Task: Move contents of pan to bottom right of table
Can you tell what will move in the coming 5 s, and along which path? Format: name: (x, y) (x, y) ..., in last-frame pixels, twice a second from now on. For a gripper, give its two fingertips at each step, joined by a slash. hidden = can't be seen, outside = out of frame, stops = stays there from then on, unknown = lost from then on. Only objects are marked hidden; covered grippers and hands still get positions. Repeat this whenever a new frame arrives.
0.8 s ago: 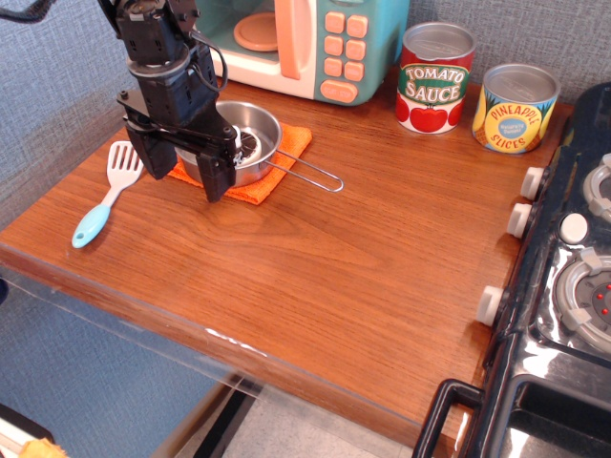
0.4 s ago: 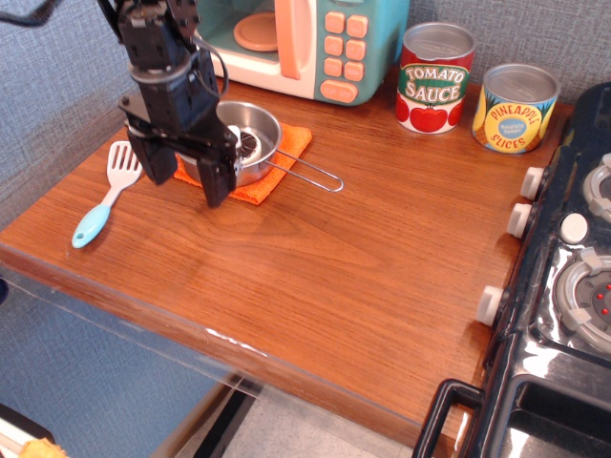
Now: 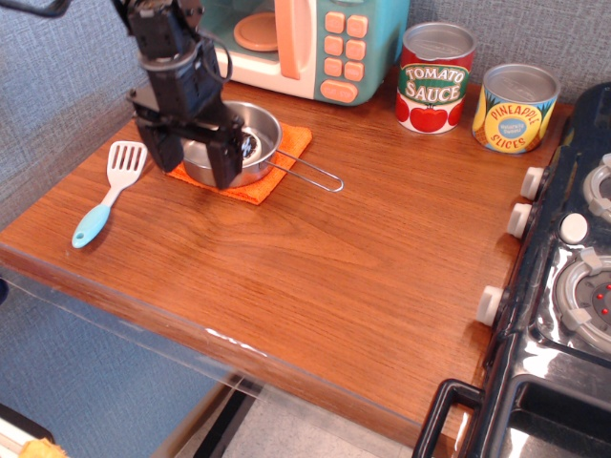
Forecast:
white toy mushroom: (236, 149) (236, 149) (233, 149) (226, 148) (220, 146) (274, 161) (309, 245) (326, 260) (342, 275) (353, 287) (353, 287)
black robot gripper: (168, 170)/(224, 188) (178, 132)/(234, 143) (186, 143)/(242, 152) (193, 154)/(246, 161) (194, 156)/(245, 164) (248, 168)/(302, 186) (284, 248)/(333, 278) (299, 260)/(348, 296) (315, 272)/(363, 314) (301, 225)/(353, 269) (250, 179)/(313, 215)

